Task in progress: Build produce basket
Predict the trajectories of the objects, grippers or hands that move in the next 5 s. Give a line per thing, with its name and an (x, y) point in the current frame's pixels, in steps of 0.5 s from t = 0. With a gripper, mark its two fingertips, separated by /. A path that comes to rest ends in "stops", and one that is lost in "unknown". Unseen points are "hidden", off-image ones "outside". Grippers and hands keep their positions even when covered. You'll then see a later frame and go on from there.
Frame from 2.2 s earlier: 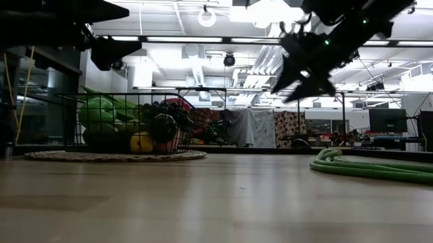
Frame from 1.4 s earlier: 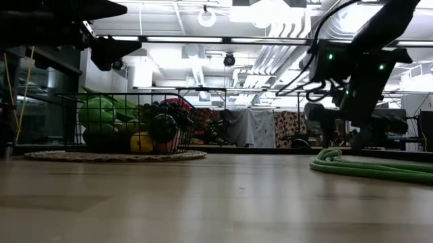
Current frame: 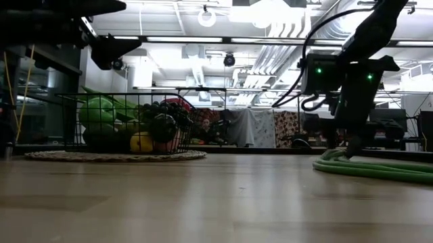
bundle of long green beans: (380, 169) (376, 167) (308, 143) (267, 128) (255, 126) (243, 123) (233, 122) (227, 122) (220, 122) (179, 122) (179, 122)
robot's left gripper: (141, 41)/(126, 8) (142, 38)/(128, 4) (141, 37)/(127, 2) (148, 39)/(137, 3) (166, 38)/(158, 0) (185, 41)/(182, 5) (194, 34)/(193, 9) (194, 28)/(194, 26) (186, 36)/(186, 35) (163, 33)/(162, 33) (164, 42)/(164, 41)
robot's right gripper: (331, 160)/(345, 161) (310, 138)/(312, 138) (223, 51)/(224, 52) (183, 17)/(184, 19) (165, 1)/(166, 4) outside/(163, 1) outside/(162, 1) (162, 5)/(164, 11) outside/(194, 12) (231, 68)/(238, 82) (221, 151)/(221, 149)

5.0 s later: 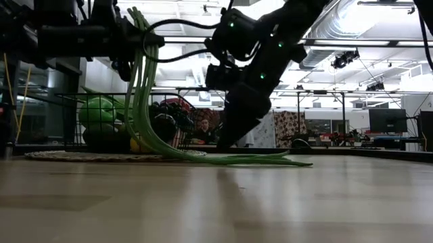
robot's right gripper: (221, 151)/(221, 149) (215, 146)/(221, 146) (213, 144)/(216, 144) (223, 152)/(225, 145) (237, 159)/(236, 153) (240, 152)/(236, 149) (257, 166)/(250, 151) (249, 162)/(247, 150) (248, 162)/(248, 154) (256, 174)/(250, 167) (257, 173)/(255, 171)

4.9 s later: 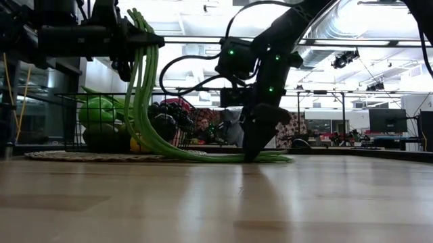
bundle of long green beans: (178, 122) (180, 113) (179, 76) (156, 50) (143, 65) (133, 78) (128, 87) (126, 90) (125, 94) (124, 101) (122, 111)
robot's left gripper: (164, 42)/(164, 41) (164, 39)/(164, 38) (181, 8)/(181, 7) (159, 18)/(160, 17) (151, 52)/(151, 51) (134, 79)/(135, 79) (128, 96)/(129, 95) (125, 98)/(126, 97) (121, 100)/(125, 98) (123, 90)/(129, 86) (129, 75)/(138, 71)
robot's right gripper: (257, 174)/(254, 171) (261, 161)/(261, 161) (245, 106)/(245, 106) (205, 43)/(205, 43) (169, 67)/(169, 67) (175, 75)/(176, 74) (154, 80)/(154, 80) (156, 84)/(158, 84) (155, 84)/(159, 85) (157, 84)/(160, 86) (160, 87)/(163, 88)

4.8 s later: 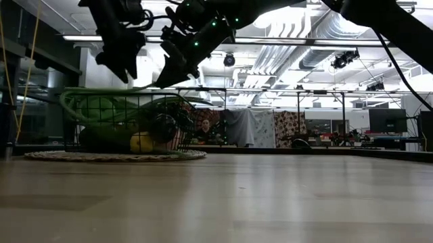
robot's left gripper: (126, 83)/(134, 79) (132, 72)/(141, 68) (132, 72)/(141, 68) (133, 68)/(141, 63) (135, 46)/(140, 33) (125, 45)/(125, 26) (102, 53)/(101, 34) (64, 113)/(66, 110) (80, 139)/(80, 139) (110, 135)/(110, 135) (126, 112)/(126, 112)
robot's right gripper: (157, 85)/(161, 87) (162, 89)/(165, 89) (178, 97)/(183, 94) (177, 74)/(180, 75) (212, 78)/(211, 80) (230, 55)/(228, 59) (260, 59)/(262, 62) (257, 60)/(260, 66) (254, 57)/(258, 63) (253, 51)/(256, 58) (253, 50)/(256, 57)

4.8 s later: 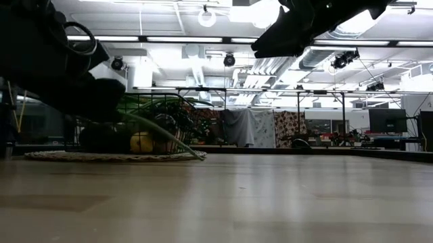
bundle of long green beans: (126, 108) (126, 106) (127, 101) (126, 110) (126, 111) (126, 111) (127, 109) (129, 106) (130, 101) (131, 98) (130, 104)
robot's left gripper: (122, 119)/(122, 119) (129, 105)/(129, 105) (129, 70)/(129, 70) (129, 61)/(129, 61) (102, 106)/(102, 106) (92, 145)/(92, 145) (118, 124)/(118, 124) (123, 106)/(123, 106) (136, 73)/(136, 73) (128, 58)/(128, 58) (126, 93)/(126, 93)

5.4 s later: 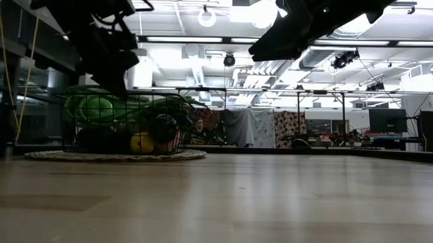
robot's left gripper: (126, 100)/(126, 100) (142, 89)/(142, 89) (155, 31)/(155, 31) (122, 33)/(122, 33) (108, 42)/(108, 42) (111, 53)/(111, 53) (113, 57)/(113, 57) stops
robot's right gripper: (250, 54)/(253, 60) (250, 53)/(253, 60) (250, 53)/(253, 60) (248, 63)/(252, 69) (250, 63)/(255, 70) (286, 68)/(287, 74) (321, 81)/(320, 82) (330, 80)/(330, 80) (337, 69)/(336, 69) (341, 76)/(341, 76) (341, 78)/(341, 78)

